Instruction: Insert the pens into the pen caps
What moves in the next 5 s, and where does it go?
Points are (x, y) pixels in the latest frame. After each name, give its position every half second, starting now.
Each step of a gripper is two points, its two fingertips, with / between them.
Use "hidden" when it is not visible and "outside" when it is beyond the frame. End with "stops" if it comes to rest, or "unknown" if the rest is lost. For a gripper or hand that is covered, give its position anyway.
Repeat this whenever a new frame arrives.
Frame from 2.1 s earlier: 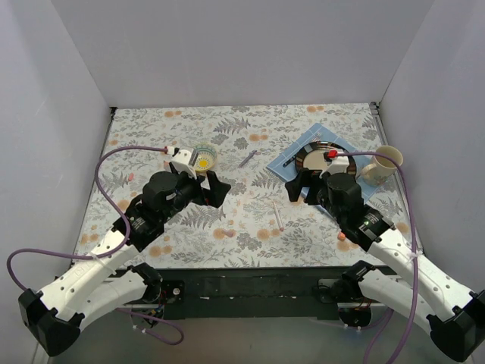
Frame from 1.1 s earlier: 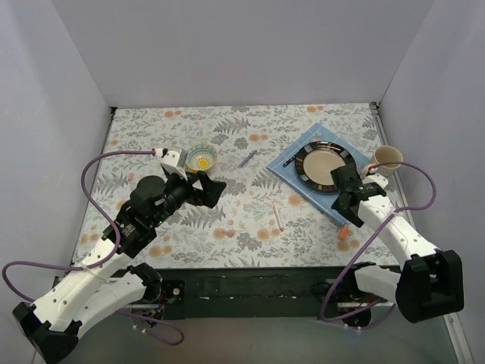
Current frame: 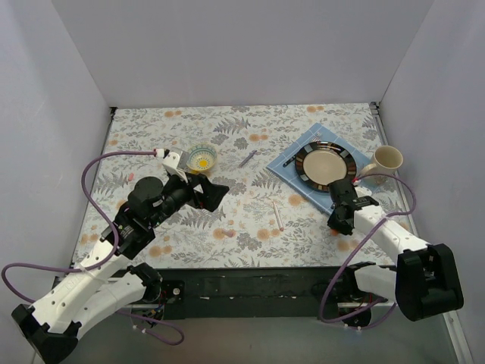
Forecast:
orange pen cap: (335, 229) (298, 221) hidden (298, 221) stops
grey highlighter with orange tip: hidden hidden hidden hidden hidden hidden (214, 171) (224, 186) (232, 200) (234, 201) (236, 200)
robot's left gripper: (204, 176)/(228, 186) (199, 173)/(225, 181) (183, 167)/(209, 157) (161, 172)/(174, 159) (168, 176)/(178, 168) (167, 178)/(170, 175) (174, 176)/(179, 173) (226, 205)/(230, 205) (231, 201)/(235, 201) (236, 200)/(247, 201) (243, 207)/(245, 209)
robot's right gripper: (334, 228)/(338, 230) (297, 222)/(301, 221) (292, 223)/(301, 219) (290, 213)/(304, 209) (291, 211)/(305, 207) (291, 212)/(305, 207) (272, 193)/(286, 188) (236, 190)/(246, 191) (230, 187)/(236, 187) (230, 189)/(231, 188) (234, 187)/(234, 186)

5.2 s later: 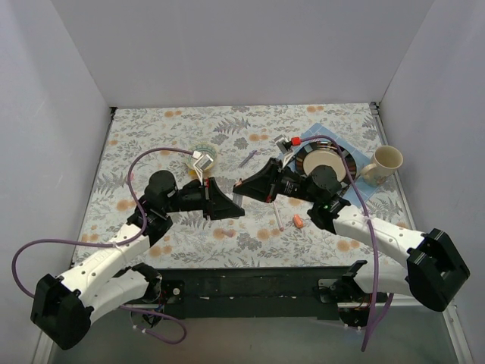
grey highlighter with orange tip: (237, 200) (218, 176) (187, 177) (187, 177) (189, 177) (190, 178) stops
robot's left gripper: (245, 211)/(245, 212) (224, 187)/(228, 187) (193, 186)/(197, 186) (193, 187)/(197, 187) (193, 187)/(197, 187) (195, 188)/(199, 188) stops
robot's right gripper: (233, 188)/(233, 187) (252, 183)/(262, 188) (300, 211)/(309, 224) (301, 210)/(310, 222) (297, 212)/(306, 224) (286, 206)/(296, 209) (292, 185)/(306, 190) (290, 200)/(298, 212) (288, 205)/(294, 218) (294, 208)/(300, 221) (292, 213)/(298, 225)

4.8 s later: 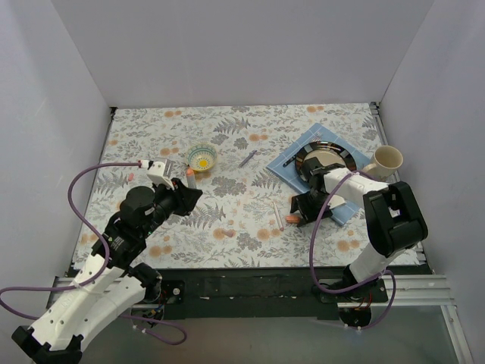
orange pen cap: (293, 219) (293, 219) (298, 220) (307, 213) (289, 195) (262, 169) (237, 163) (226, 167) (224, 180) (222, 190) (223, 189)
grey highlighter with orange tip: (191, 180) (192, 180) (195, 181) (213, 182) (218, 183) (222, 190) (223, 191) (222, 191) (221, 194) (219, 203) (220, 202)
robot's left gripper: (197, 189)/(201, 190) (198, 189)/(202, 190) (198, 189)/(202, 190) (216, 192)/(220, 193) (223, 194)/(227, 195) (226, 200)/(229, 202) (227, 202)/(230, 204) (226, 201)/(229, 203) (224, 203)/(227, 204) (221, 211)/(224, 213) (223, 208)/(226, 211)
robot's right gripper: (293, 213)/(299, 226) (293, 215)/(299, 225) (301, 217)/(306, 221) (306, 209)/(311, 211) (289, 200)/(294, 200) (260, 158)/(264, 158) (229, 155)/(233, 155) (222, 160)/(226, 160) (222, 173)/(227, 172) (220, 184)/(224, 183) (221, 185)/(225, 183)

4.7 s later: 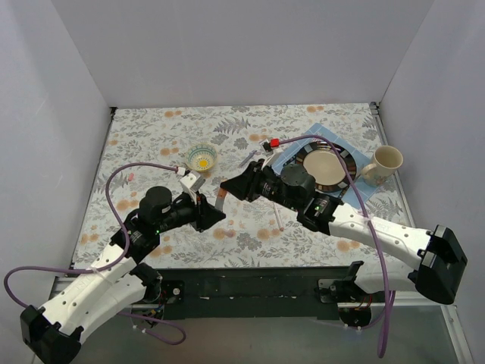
orange pen cap: (223, 190) (223, 188) (218, 181) (221, 194) (223, 201) (229, 203) (236, 202) (237, 196) (224, 180) (220, 176) (213, 188)
grey highlighter with orange tip: (219, 203) (221, 201) (218, 192) (221, 205) (223, 212) (227, 214) (233, 213) (234, 208) (223, 192) (220, 189) hidden
robot's left gripper: (222, 210)/(225, 212) (224, 208)/(227, 211) (224, 195)/(226, 198) (229, 214)/(230, 219) (230, 221)/(231, 226) (233, 223)/(234, 227) (238, 223)/(238, 227) (240, 215)/(241, 219) (233, 202)/(234, 206) (226, 199)/(229, 199) (219, 213)/(223, 211)
robot's right gripper: (221, 185)/(225, 184) (220, 187)/(224, 185) (224, 210)/(235, 201) (231, 199)/(239, 183) (215, 200)/(218, 186) (222, 204)/(223, 201) (229, 204)/(229, 200) (228, 196)/(229, 192) (224, 198)/(229, 188) (258, 202)/(273, 192) (260, 209)/(276, 199)

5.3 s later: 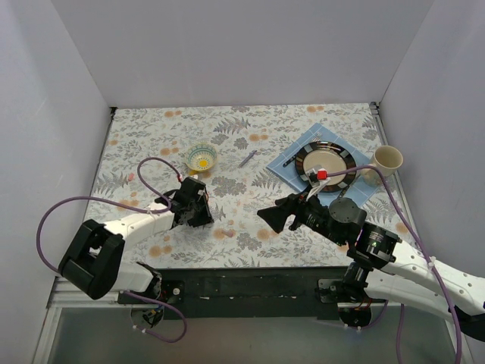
thin purple pen: (247, 158) (247, 158) (247, 158) (247, 158) (247, 158) hidden hidden hidden hidden hidden (250, 177)
robot's left gripper: (208, 221)/(212, 220) (199, 224)/(208, 221) (201, 204)/(214, 201) (231, 146)/(244, 148) (245, 157)/(254, 160) (244, 159)/(253, 162) (243, 157)/(252, 161) (230, 142)/(244, 147) (228, 146)/(238, 149) (236, 162)/(237, 163) (247, 180)/(249, 180)
robot's right gripper: (258, 211)/(274, 202) (258, 212)/(273, 202) (256, 215)/(272, 206) (263, 219)/(280, 210) (271, 220)/(286, 211) (273, 220)/(289, 211) (273, 220)/(288, 210) (271, 219)/(287, 210) (270, 218)/(286, 208) (270, 211)/(287, 204) (271, 174)/(287, 176)

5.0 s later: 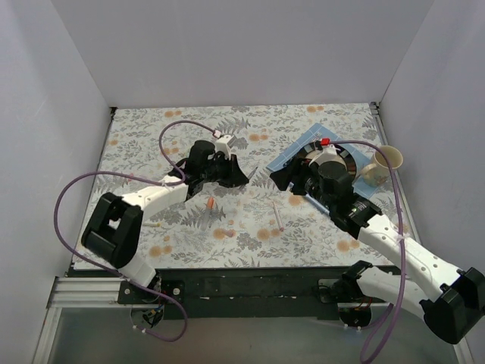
thin purple pen: (250, 177) (252, 185) (253, 188) (249, 183) (232, 175) (194, 173) (174, 175) (172, 174) (179, 176) (207, 189) (227, 206)
robot's left gripper: (247, 180)/(249, 180) (254, 185)/(255, 186) (256, 184)/(256, 185) (254, 193)/(256, 194) (236, 182)/(238, 183) (196, 181)/(199, 182) (181, 181)/(183, 182) (180, 181)/(183, 182) (182, 182)/(185, 183) (219, 203)/(221, 204) (233, 216)/(233, 217)
robot's right gripper: (271, 174)/(287, 176) (257, 170)/(268, 173) (256, 169)/(256, 169) (252, 170)/(252, 170) (249, 181)/(258, 179) (236, 210)/(244, 204) (223, 234)/(228, 226) (227, 236)/(230, 230) (230, 231)/(230, 231) (251, 197)/(251, 197) (244, 163)/(244, 163)

